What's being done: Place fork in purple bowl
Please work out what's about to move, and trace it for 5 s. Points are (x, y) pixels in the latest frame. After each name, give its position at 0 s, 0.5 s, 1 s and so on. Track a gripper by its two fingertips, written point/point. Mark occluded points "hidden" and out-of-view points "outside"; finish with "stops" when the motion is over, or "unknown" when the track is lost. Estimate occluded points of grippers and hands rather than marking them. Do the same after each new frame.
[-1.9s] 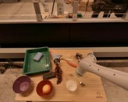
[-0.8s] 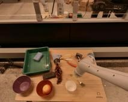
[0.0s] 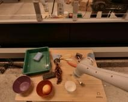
metal fork: (78, 80) (78, 80) (78, 80) (77, 81) (77, 82) (78, 81) (77, 79) (68, 72) (57, 68) (43, 73) (36, 77)
robot's right gripper: (70, 81)/(76, 70) (73, 81)/(78, 70) (76, 83)/(80, 72) (78, 82)/(79, 77) (79, 80)/(79, 80) (79, 80)/(80, 79) (78, 78)/(79, 78) (70, 70)/(70, 69) (56, 67)/(56, 66) (46, 72)/(45, 72) (40, 75)/(39, 74)

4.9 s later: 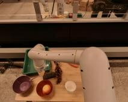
metal fork: (37, 77) (32, 79) (28, 81) (29, 84) (29, 85) stops
robot's right gripper: (40, 75)/(40, 74) (35, 77)/(35, 76) (32, 80)/(29, 77) (31, 85)/(23, 75) (30, 84)/(23, 73) (31, 82)/(25, 71) stops

